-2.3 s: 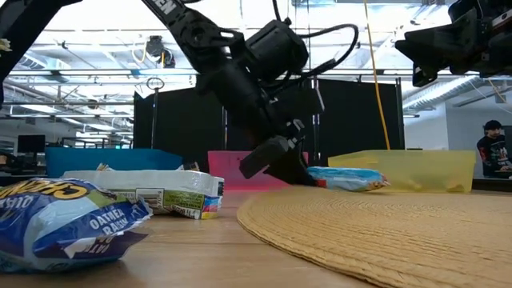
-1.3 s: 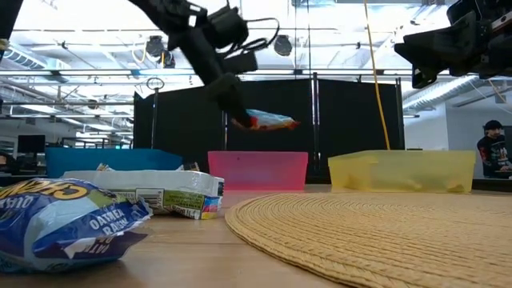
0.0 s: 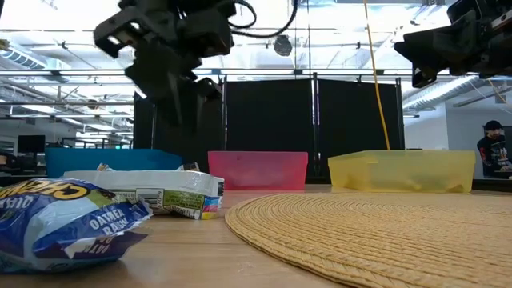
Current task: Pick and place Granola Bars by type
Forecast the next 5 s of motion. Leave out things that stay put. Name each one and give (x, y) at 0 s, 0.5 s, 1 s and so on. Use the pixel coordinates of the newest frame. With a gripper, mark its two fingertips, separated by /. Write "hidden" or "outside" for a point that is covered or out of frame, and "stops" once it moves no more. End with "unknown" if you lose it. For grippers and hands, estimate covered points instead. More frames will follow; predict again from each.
white and brown granola bar: (148, 177) (152, 156) (159, 125) (165, 94) (151, 101) (127, 127) hidden hidden hidden hidden hidden
robot's left gripper: (192, 132)/(173, 123) (185, 162)/(166, 158) (177, 198)/(162, 199) (195, 114)/(194, 114) (167, 88)/(167, 88) (139, 133)/(139, 133) (144, 138)/(146, 137) (187, 67)/(178, 57) (193, 89)/(177, 76) (173, 143)/(140, 131) (131, 167)/(92, 151)

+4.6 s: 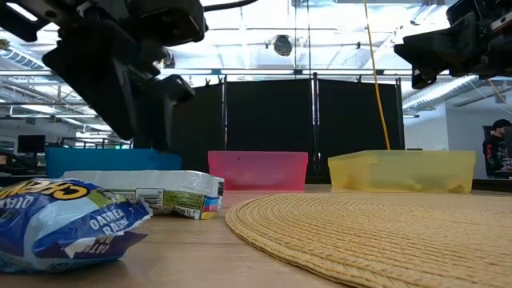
white and green granola bar: (144, 193) (142, 194) (166, 193) (204, 152) (190, 96) (155, 99) (129, 139) hidden hidden hidden hidden
robot's left gripper: (166, 146)/(133, 133) (125, 175)/(85, 158) (144, 192)/(119, 187) (171, 177)/(171, 177) (192, 77)/(192, 77) (132, 94)/(132, 94) (127, 136)/(127, 136) (136, 134)/(137, 131) (162, 53)/(154, 46) outside (89, 99)/(57, 86)

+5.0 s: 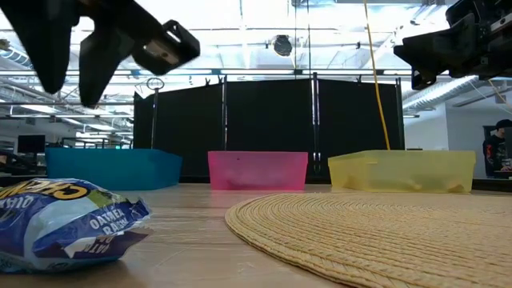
blue oatmeal raisin granola bar: (61, 225) (61, 225) (58, 225) (49, 227) (42, 229) (42, 229) (42, 229) (42, 229) (55, 222) (156, 122) (159, 110)
robot's left gripper: (89, 99)/(57, 86) (25, 129)/outside (98, 165)/(64, 154) (73, 190)/(37, 177) (139, 127)/(107, 104) (97, 161)/outside (74, 203)/outside (54, 231)/outside (33, 225)/(27, 224) (174, 120)/(174, 120) (177, 64)/(177, 64)

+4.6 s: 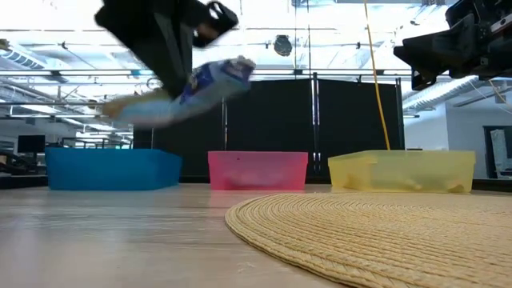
blue oatmeal raisin granola bar: (181, 97) (154, 113) (127, 129) hidden hidden hidden hidden hidden hidden hidden hidden
robot's left gripper: (185, 95)/(185, 95) (166, 68)/(166, 68) (134, 119)/(134, 119) (121, 140)/(121, 139) (168, 116)/(168, 113) (165, 93)/(164, 90) (155, 62)/(155, 61) (146, 70)/(145, 69) (140, 86)/(140, 86) (131, 82)/(131, 81) (126, 83)/(125, 82)
robot's right gripper: (403, 48)/(396, 53) (403, 48)/(396, 53) (403, 48)/(396, 53) (403, 48)/(396, 53) (403, 48)/(396, 53) (403, 48)/(396, 53) (403, 48)/(396, 53) (403, 48)/(396, 53) (403, 48)/(396, 53) (403, 48)/(396, 53) (412, 71)/(404, 77)

